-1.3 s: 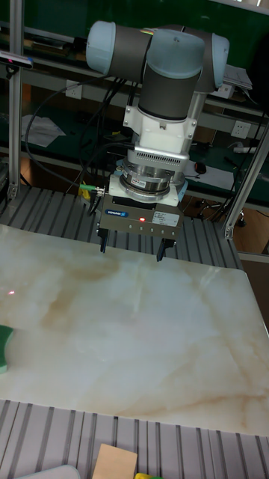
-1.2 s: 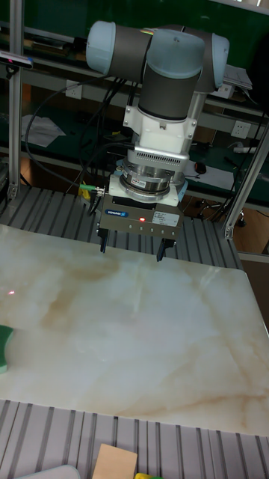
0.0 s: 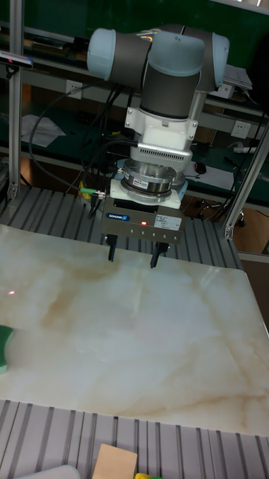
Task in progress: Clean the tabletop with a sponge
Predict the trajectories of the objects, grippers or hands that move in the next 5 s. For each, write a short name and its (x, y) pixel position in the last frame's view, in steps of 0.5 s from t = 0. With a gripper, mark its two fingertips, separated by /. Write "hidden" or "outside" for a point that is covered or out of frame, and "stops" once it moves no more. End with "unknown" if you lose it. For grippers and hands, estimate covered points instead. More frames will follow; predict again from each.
black two-finger gripper: (111, 261)/(153, 268) (118, 262)/(147, 266) (124, 263)/(140, 265) (130, 263)/(135, 264) (131, 263)/(136, 263) (132, 262)/(137, 263) (132, 261)/(137, 262) (133, 260)/(138, 261) (136, 263)/(141, 263) (137, 266)/(142, 266) (138, 268)/(143, 268)

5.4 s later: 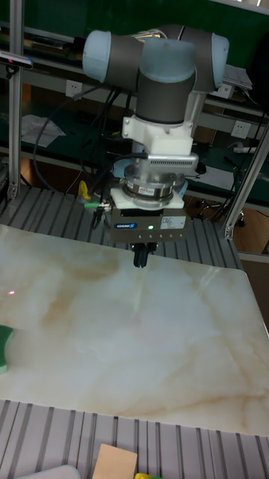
black two-finger gripper: (137, 267)/(143, 267) (110, 301)/(115, 301) (77, 322)/(83, 322) (60, 327)/(65, 327) (59, 325)/(65, 325) (66, 324)/(72, 324) (68, 322)/(74, 322) (61, 324)/(66, 324) (41, 332)/(46, 332) (20, 337)/(24, 338) (6, 337)/(8, 338)

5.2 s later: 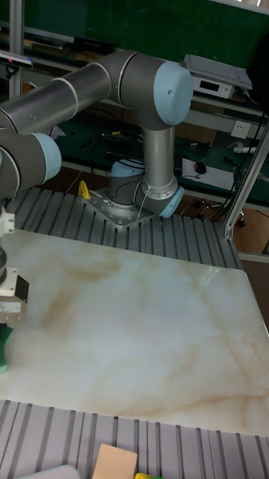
green sponge: (0, 348) (0, 348) (0, 348) (0, 348) (0, 348) (0, 348) (0, 348) (0, 349) (0, 350) (0, 351) (9, 344)
black two-finger gripper: (0, 337)/(2, 338) (0, 343)/(9, 343) (0, 346)/(12, 346) (0, 347)/(13, 349) (0, 349)/(13, 352) (0, 349)/(11, 351) (0, 350)/(7, 352) (0, 352)/(8, 354) (0, 352)/(6, 354) (0, 352)/(5, 354) (4, 345)/(19, 346)

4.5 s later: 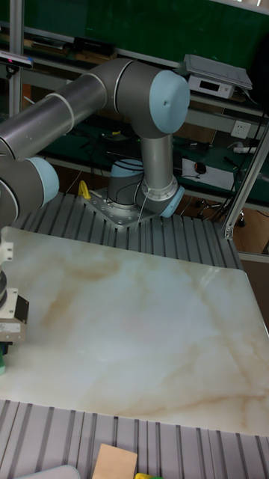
green sponge: (0, 351) (9, 344) (19, 336) (29, 330) (42, 328) (51, 326) (54, 326) (54, 328) (54, 329) (55, 330) (57, 330)
black two-finger gripper: (0, 352)/(5, 354) (4, 345)/(19, 346) (7, 337)/(33, 338) (13, 330)/(47, 331) (26, 327)/(60, 330) (35, 325)/(69, 328) (38, 325)/(71, 329) (39, 326)/(71, 330) (39, 328)/(71, 331) (41, 328)/(72, 332) (42, 328)/(74, 333)

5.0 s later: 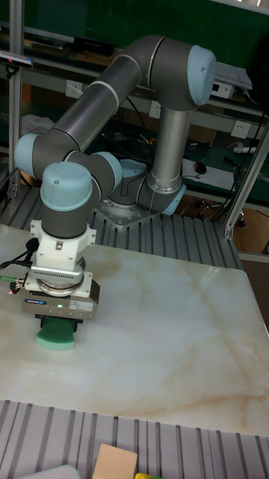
green sponge: (57, 330) (61, 332) (65, 334) (69, 335) (73, 337) (77, 339) (82, 340) (90, 343) (94, 344) (98, 345) (95, 347)
black two-finger gripper: (42, 328)/(74, 333) (47, 331)/(78, 335) (51, 333)/(82, 337) (54, 335)/(86, 339) (59, 337)/(90, 341) (63, 338)/(95, 342) (67, 340)/(99, 344) (75, 342)/(107, 347) (80, 343)/(111, 348) (84, 345)/(116, 350) (79, 347)/(111, 351)

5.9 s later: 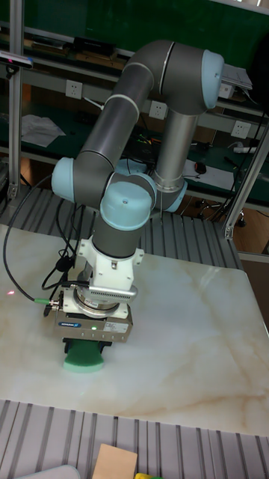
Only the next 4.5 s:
green sponge: (84, 352) (88, 353) (91, 354) (94, 355) (110, 357) (125, 359) (137, 360) (140, 359) (108, 349) (82, 341)
black two-finger gripper: (67, 352)/(100, 354) (70, 354)/(103, 356) (74, 355)/(107, 357) (77, 356)/(110, 359) (93, 357)/(126, 361) (109, 359)/(142, 362) (121, 359)/(153, 363) (123, 357)/(156, 362) (91, 349)/(124, 351) (65, 343)/(98, 342)

